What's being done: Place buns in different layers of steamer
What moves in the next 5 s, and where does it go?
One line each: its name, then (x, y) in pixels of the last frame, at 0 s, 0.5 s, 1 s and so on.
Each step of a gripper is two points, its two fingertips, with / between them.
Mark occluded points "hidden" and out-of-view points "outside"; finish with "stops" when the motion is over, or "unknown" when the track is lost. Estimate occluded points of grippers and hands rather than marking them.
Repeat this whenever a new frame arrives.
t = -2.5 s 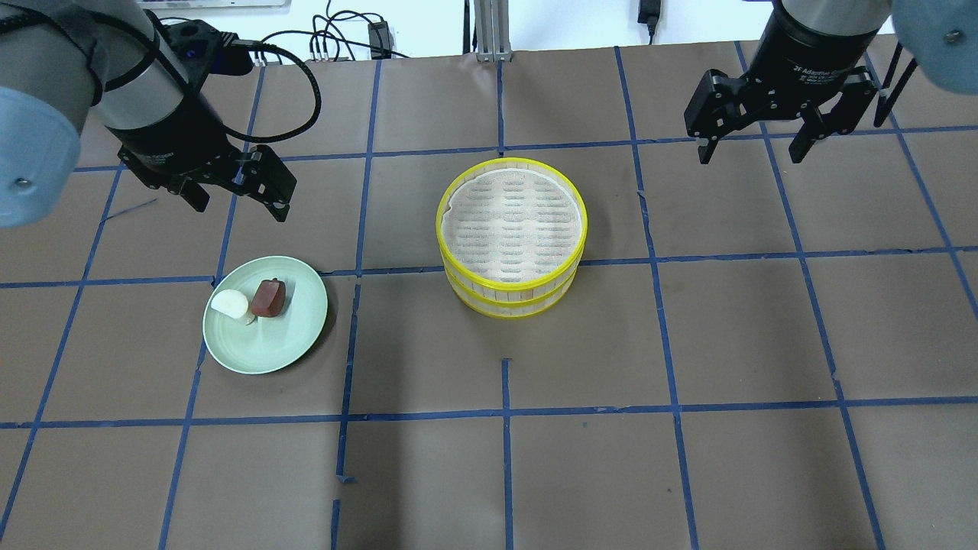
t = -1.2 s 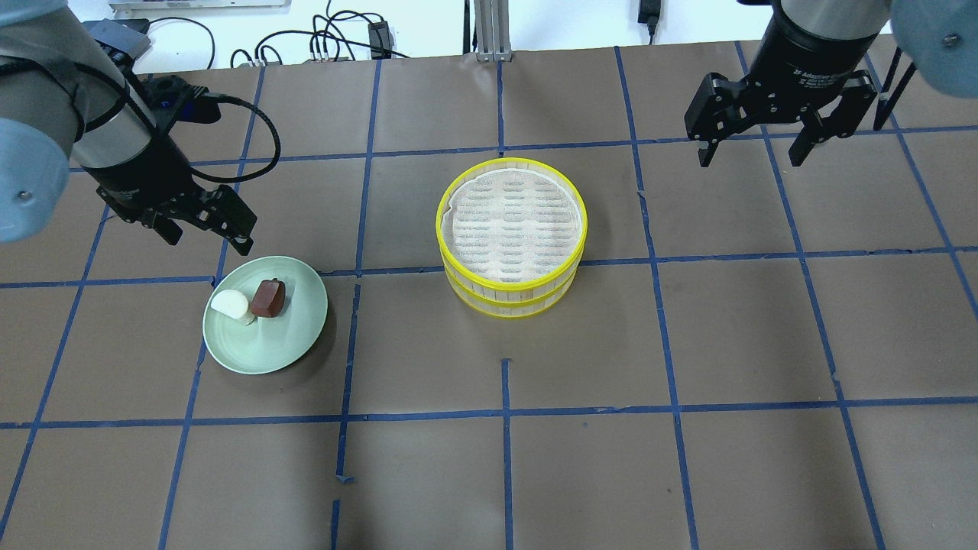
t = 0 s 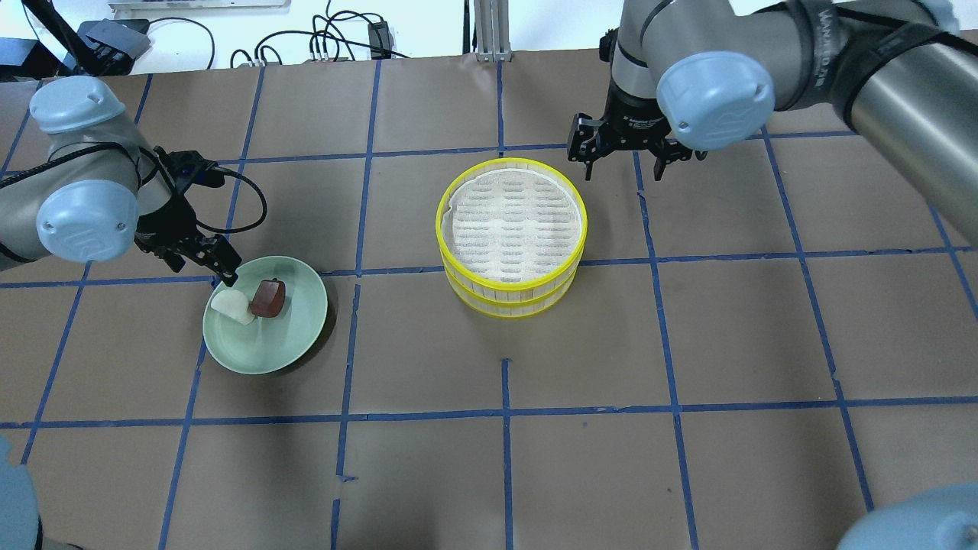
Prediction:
white bun: (232, 307) (232, 307) (232, 307) (232, 307) (232, 305) (230, 300) (227, 277) (237, 235) (325, 213) (451, 215) (485, 221)
yellow steamer layer with white liner: (512, 229) (512, 229) (512, 229) (516, 226) (546, 216) (610, 196) (676, 182) (695, 182) stops
robot's left gripper: (188, 275)/(236, 288) (204, 297)/(246, 308) (205, 293)/(245, 304) (208, 294)/(245, 303) (227, 302)/(234, 303) (229, 300)/(231, 301) (217, 275)/(218, 275) (215, 230)/(216, 231) (304, 205)/(305, 205) (455, 209)/(456, 209) (483, 217)/(512, 209)
robot's right gripper: (585, 180)/(648, 180) (565, 200)/(624, 200) (560, 210)/(614, 211) (579, 219)/(600, 219) (602, 214)/(607, 214) (660, 188)/(665, 188) (768, 159)/(774, 158) (782, 158)/(787, 157) (780, 158)/(785, 158) stops

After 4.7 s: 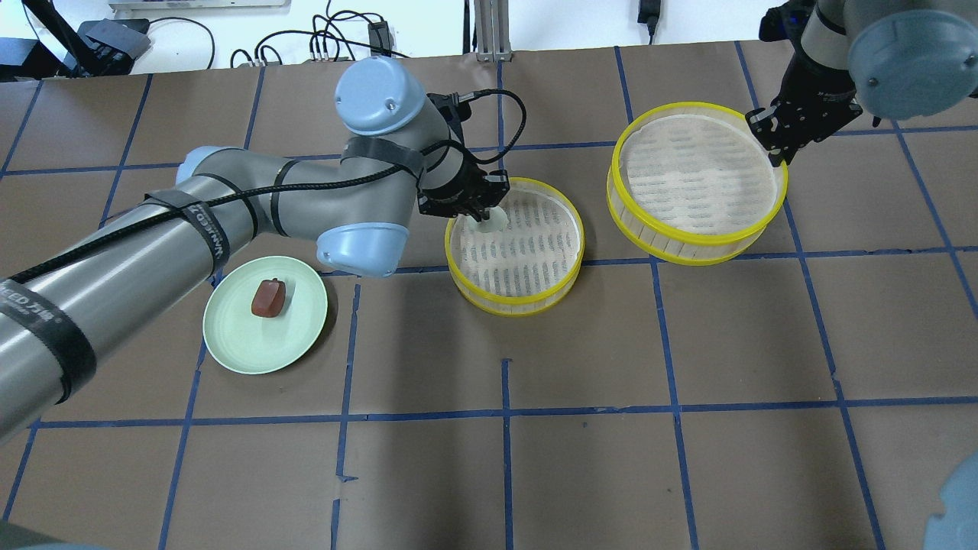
brown bun: (267, 298) (267, 298) (267, 298) (267, 298) (267, 298) (268, 298) (272, 290) (275, 253) (338, 222) (400, 190) (439, 178)
yellow steamer layer with white liner: (697, 183) (695, 183) (693, 181) (626, 176) (536, 195) (519, 203) (508, 213) (509, 216) (511, 220) stops
robot's left gripper: (481, 215)/(483, 214) (471, 212)/(514, 202) (358, 182)/(412, 187) (283, 222)/(333, 235) (244, 282)/(292, 296) (250, 297)/(294, 310) (272, 293)/(283, 296) (270, 242)/(276, 243) (344, 219)/(349, 219) (407, 185)/(412, 185) (437, 173)/(442, 173)
robot's right gripper: (776, 160)/(781, 159) (773, 162)/(779, 162) (772, 161)/(778, 160) (708, 164)/(714, 164) (607, 190)/(612, 191) (582, 210)/(587, 210) (580, 213)/(585, 214) (582, 220)/(587, 221) (585, 224)/(590, 224) (584, 225)/(592, 226) (584, 200)/(640, 203)

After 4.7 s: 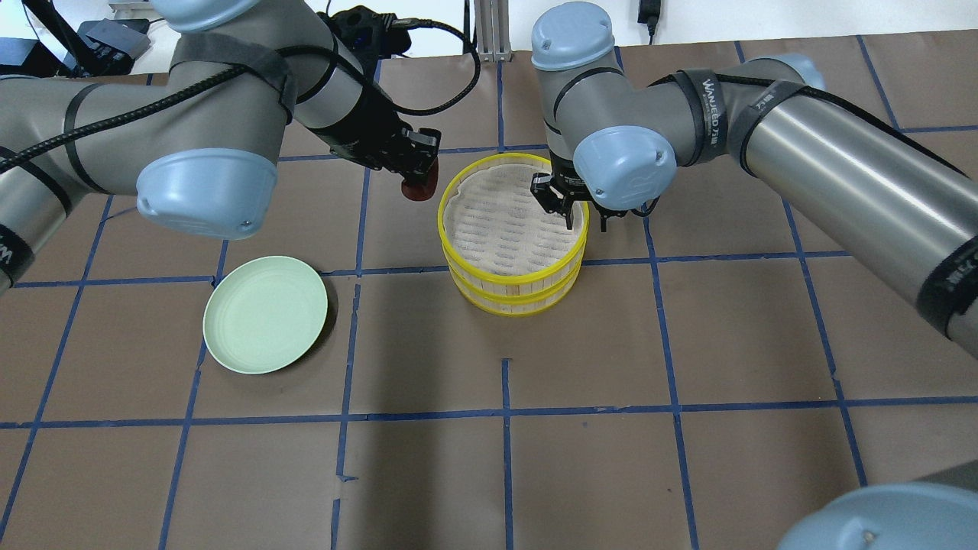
brown bun: (420, 180) (447, 177) (477, 173) (503, 172) (491, 192) (463, 222) stops
robot's left gripper: (418, 178)/(423, 179) (441, 177)/(446, 177) (479, 172)/(483, 172) (475, 169)/(512, 173) (465, 169)/(519, 172) (465, 169)/(520, 172) (453, 153)/(508, 162) (395, 171)/(452, 180) (280, 201)/(343, 202) (194, 202)/(264, 206) (187, 200)/(258, 205)
robot's right gripper: (578, 224)/(601, 225) (606, 184)/(670, 187) (699, 160)/(772, 158) (718, 159)/(794, 156) stops

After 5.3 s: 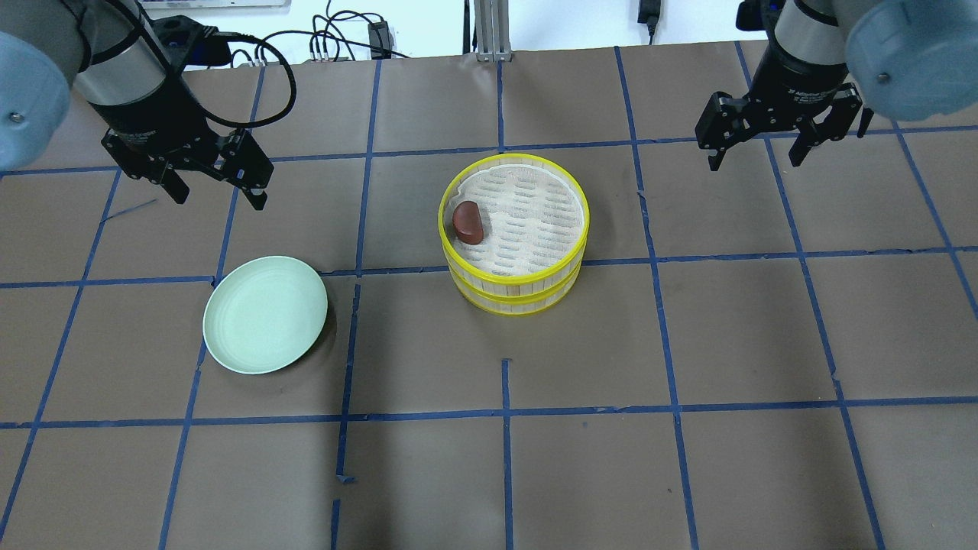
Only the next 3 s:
robot's left gripper: (189, 201)/(260, 206) (191, 203)/(262, 208) (197, 204)/(268, 209) (199, 205)/(269, 209) (200, 195)/(270, 200) (221, 193)/(290, 193) (226, 200)/(294, 200)

